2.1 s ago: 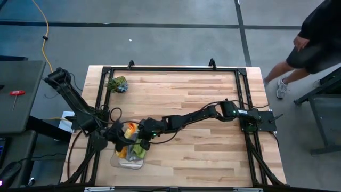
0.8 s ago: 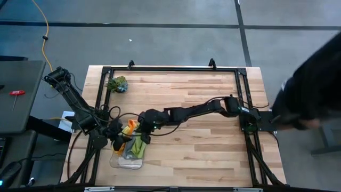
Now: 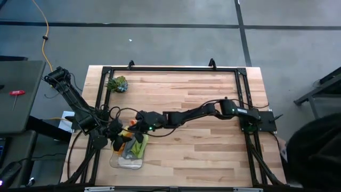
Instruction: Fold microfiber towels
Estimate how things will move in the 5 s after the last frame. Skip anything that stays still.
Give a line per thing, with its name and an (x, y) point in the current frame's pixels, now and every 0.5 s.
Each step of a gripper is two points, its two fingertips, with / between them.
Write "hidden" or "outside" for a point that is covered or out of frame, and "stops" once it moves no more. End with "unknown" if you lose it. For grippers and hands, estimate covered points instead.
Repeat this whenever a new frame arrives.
robot's left gripper: (130, 134)/(132, 140) (128, 133)/(130, 139) (126, 137)/(126, 144) (125, 133)/(126, 140) (125, 131)/(127, 138) (129, 132)/(130, 139) (128, 130)/(128, 138) (122, 127)/(123, 135) (115, 125)/(116, 132) (109, 127)/(109, 127) (118, 106)/(118, 106)
robot's right gripper: (129, 129)/(129, 129) (131, 133)/(131, 133) (131, 133)/(131, 133) (131, 131)/(131, 131) (127, 127)/(127, 127) (128, 129)/(128, 129) (130, 131)/(130, 131) (129, 118)/(129, 118) (152, 124)/(152, 124) (161, 131)/(161, 131) (180, 122)/(180, 122)

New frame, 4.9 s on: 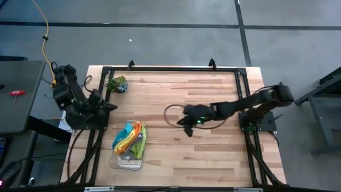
robot's left gripper: (118, 109)/(118, 109) (128, 111)/(128, 111) (137, 103)/(137, 103) (126, 98)/(126, 98) (126, 99)/(126, 99) (118, 122)/(118, 122) (111, 135)/(111, 135) (116, 140)/(116, 140) (121, 152)/(121, 152) (118, 148)/(118, 148) (111, 133)/(111, 133)
robot's right gripper: (176, 124)/(176, 124) (188, 115)/(188, 115) (187, 116)/(187, 116) (186, 112)/(186, 112) (186, 110)/(186, 110) (170, 133)/(170, 133) (162, 138)/(162, 138) (155, 139)/(155, 139) (149, 131)/(149, 131) stops

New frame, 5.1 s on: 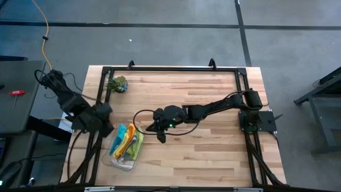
robot's left gripper: (112, 127)/(112, 127) (127, 137)/(127, 137) (135, 137)/(135, 137) (126, 133)/(126, 133) (123, 127)/(123, 127) (120, 119)/(120, 119) (134, 109)/(134, 109) (130, 88)/(130, 88) (130, 95)/(130, 95) (131, 97)/(131, 97) (132, 100)/(132, 100)
robot's right gripper: (147, 130)/(147, 130) (150, 122)/(150, 122) (165, 108)/(165, 108) (166, 108)/(166, 108) (165, 109)/(165, 109) (172, 114)/(172, 114) (186, 119)/(186, 119) (187, 107)/(187, 107) (188, 101)/(188, 101) (195, 97)/(195, 97) (195, 98)/(195, 98)

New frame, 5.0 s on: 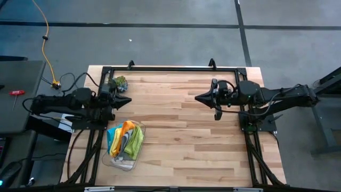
robot's left gripper: (132, 100)/(132, 100) (130, 106)/(130, 106) (134, 108)/(134, 108) (135, 112)/(135, 112) (135, 111)/(135, 112) (135, 112)/(135, 112) (135, 111)/(135, 111) (135, 111)/(135, 111) (135, 112)/(135, 112) (133, 119)/(133, 119) (133, 119)/(133, 119)
robot's right gripper: (195, 98)/(195, 98) (195, 99)/(195, 99) (195, 101)/(195, 101) (199, 106)/(199, 106) (218, 107)/(218, 107) (215, 115)/(215, 115) stops

